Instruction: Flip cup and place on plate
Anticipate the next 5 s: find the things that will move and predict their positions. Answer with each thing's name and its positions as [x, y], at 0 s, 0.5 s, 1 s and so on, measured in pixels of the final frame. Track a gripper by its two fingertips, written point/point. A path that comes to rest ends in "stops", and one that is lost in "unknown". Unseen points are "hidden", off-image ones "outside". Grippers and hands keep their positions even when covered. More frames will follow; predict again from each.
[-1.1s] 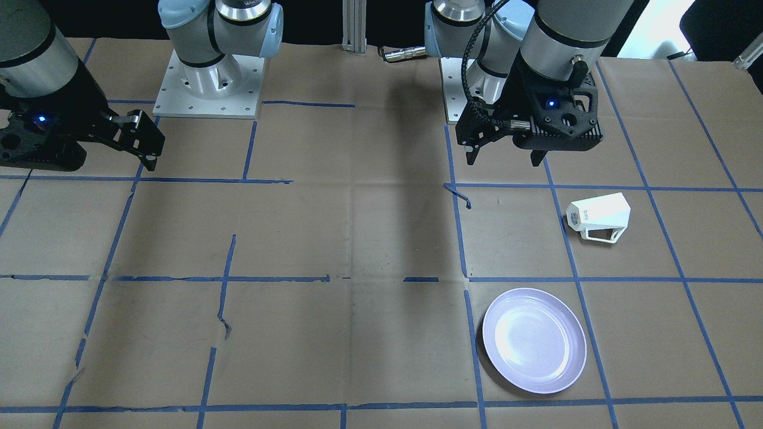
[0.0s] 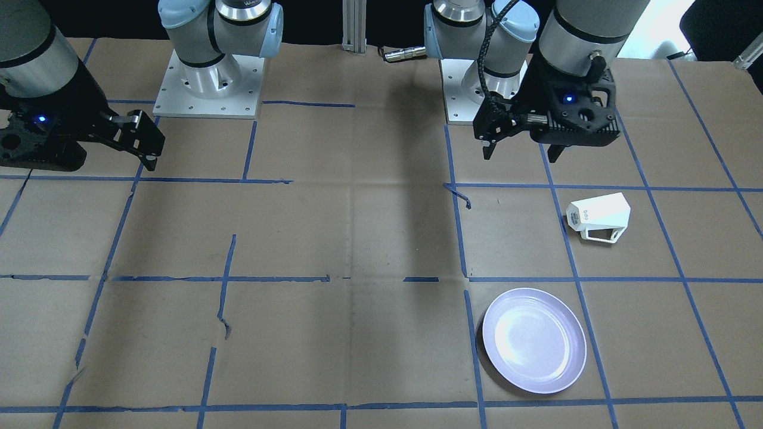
robot's left gripper: [549, 159]/[490, 156] [635, 146]/[578, 141] [687, 148]/[645, 133] [700, 177]/[678, 156] [674, 208]/[666, 184] [644, 212]/[642, 187] [625, 211]/[632, 186] [614, 209]/[627, 185] [613, 212]/[627, 192] [614, 208]/[618, 201] [617, 203]/[618, 202]

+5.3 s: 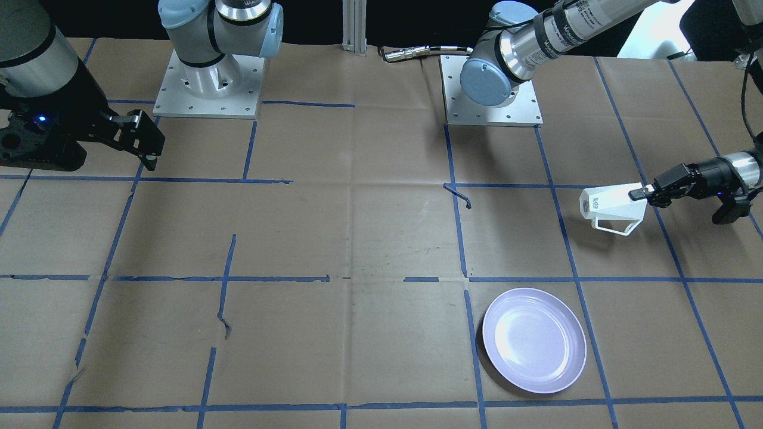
white faceted cup with handle: [614, 206] [627, 202] [632, 209] [620, 257] [595, 311] [574, 342] [559, 340] [545, 338] stops
robot's left gripper: [629, 197]/[629, 196] [648, 172]/[648, 171] [635, 191]/[634, 190] [607, 238]/[604, 237] [573, 292]/[570, 291] [547, 336]/[544, 335] [527, 337]/[524, 336] [529, 333]/[519, 328] [564, 332]/[518, 315] [590, 271]/[532, 256] [562, 198]/[500, 194]

